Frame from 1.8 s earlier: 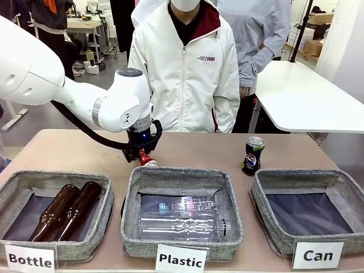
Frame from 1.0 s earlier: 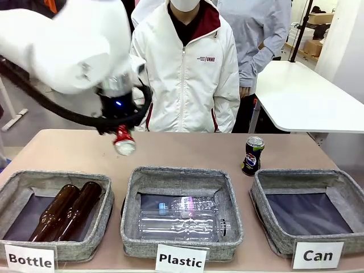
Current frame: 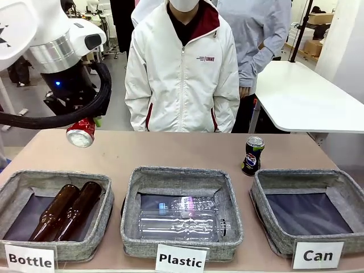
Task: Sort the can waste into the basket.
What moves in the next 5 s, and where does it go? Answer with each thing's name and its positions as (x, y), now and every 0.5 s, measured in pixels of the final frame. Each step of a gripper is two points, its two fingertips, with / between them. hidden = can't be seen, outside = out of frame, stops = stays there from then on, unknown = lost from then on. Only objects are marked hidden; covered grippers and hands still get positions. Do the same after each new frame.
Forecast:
crushed red can: (82, 129) (145, 115) (253, 152) (295, 156) (309, 169) (320, 181) (318, 192) (319, 200) (322, 206) (324, 211) (324, 211)
robot's left gripper: (101, 124)/(91, 124) (162, 122)/(154, 118) (268, 165)/(262, 156) (309, 172)/(306, 165) (320, 177)/(316, 172) (337, 199)/(333, 193) (339, 197)/(325, 176) (340, 193)/(327, 174) (324, 150)/(302, 135) (222, 112)/(202, 110) (92, 106)/(87, 122)
robot's right gripper: outside outside outside outside outside outside outside outside outside outside (357, 159)/outside

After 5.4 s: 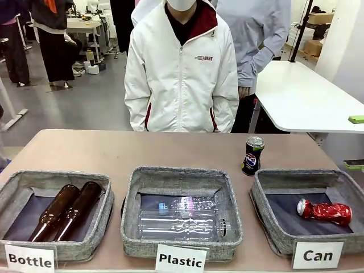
robot's left gripper: outside/(1, 126) outside stops
robot's right gripper: (347, 162)/(351, 120) (347, 163)/(351, 121) (347, 163)/(351, 121) (347, 158)/(349, 132) (312, 155)/(315, 157) (302, 147)/(300, 158) (300, 152)/(300, 164) (288, 144)/(296, 159) (276, 144)/(285, 160) (260, 148)/(269, 163) (251, 150)/(260, 164)

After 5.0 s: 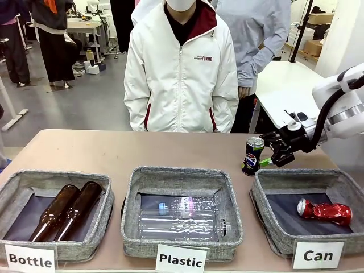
dented black Pepsi can: (253, 156) (253, 156) (252, 155) (252, 154) (272, 138) (304, 147) (334, 170) (327, 181) (300, 213) (301, 214) (302, 216)
robot's right gripper: (251, 150)/(260, 164) (244, 148)/(252, 161) (244, 153)/(247, 157) (244, 153)/(247, 158) (254, 139)/(259, 145) (293, 144)/(304, 152) (321, 175)/(331, 182) (317, 172)/(333, 186) (317, 174)/(333, 188) (313, 170)/(333, 185) (277, 140)/(298, 143)

